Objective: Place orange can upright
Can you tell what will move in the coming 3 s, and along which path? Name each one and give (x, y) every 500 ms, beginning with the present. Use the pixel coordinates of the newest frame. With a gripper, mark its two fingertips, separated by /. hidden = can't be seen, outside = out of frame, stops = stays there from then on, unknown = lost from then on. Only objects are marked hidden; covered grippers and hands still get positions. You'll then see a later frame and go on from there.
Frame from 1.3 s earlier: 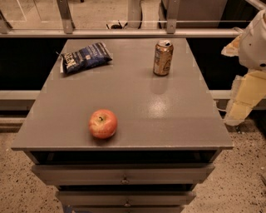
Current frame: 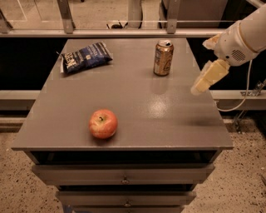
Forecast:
robot gripper: (194, 92)/(204, 44) (183, 81)/(197, 42) (172, 73)/(187, 41) (162, 71)/(177, 43) (155, 74)/(168, 46) (152, 70)/(164, 48) (154, 62)/(160, 50)

